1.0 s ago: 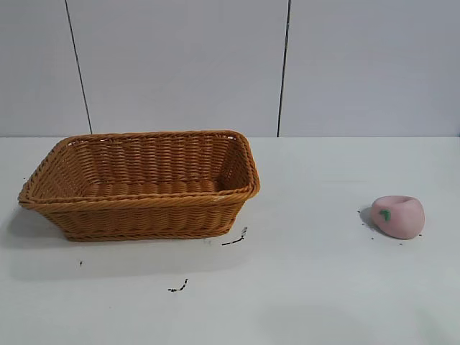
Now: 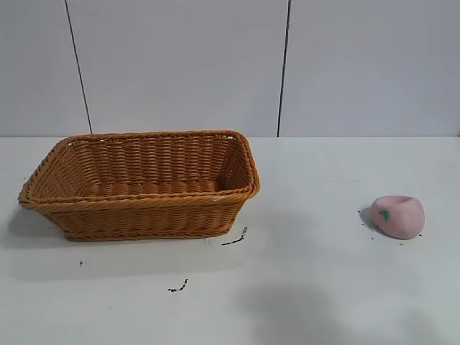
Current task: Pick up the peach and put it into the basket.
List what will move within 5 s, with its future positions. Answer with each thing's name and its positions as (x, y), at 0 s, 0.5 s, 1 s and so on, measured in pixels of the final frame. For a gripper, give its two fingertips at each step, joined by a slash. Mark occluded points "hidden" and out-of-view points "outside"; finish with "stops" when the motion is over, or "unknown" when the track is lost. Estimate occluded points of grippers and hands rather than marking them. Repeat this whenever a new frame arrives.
pink peach: (397, 216) (397, 216) (397, 216) (396, 216) (399, 217) (401, 208) (408, 143) (349, 61) (226, 74) (179, 150) (177, 191)
black robot gripper: outside (420, 147)/(459, 147) (395, 189)/(459, 192) (383, 208)/(452, 212) (373, 215)/(436, 218) (386, 219)/(425, 214) (401, 154)/(425, 144) (343, 74)/(364, 60) (222, 89)/(241, 72) (177, 165)/(194, 148) (145, 177)/(199, 163)

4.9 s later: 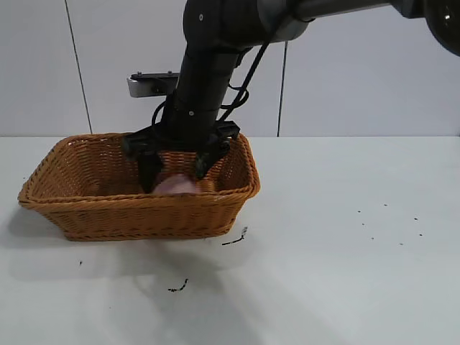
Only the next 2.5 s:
black robot gripper: (147, 193)/(200, 178) (133, 94)/(198, 85) (250, 62)/(308, 57) (351, 61)/(413, 62) outside outside

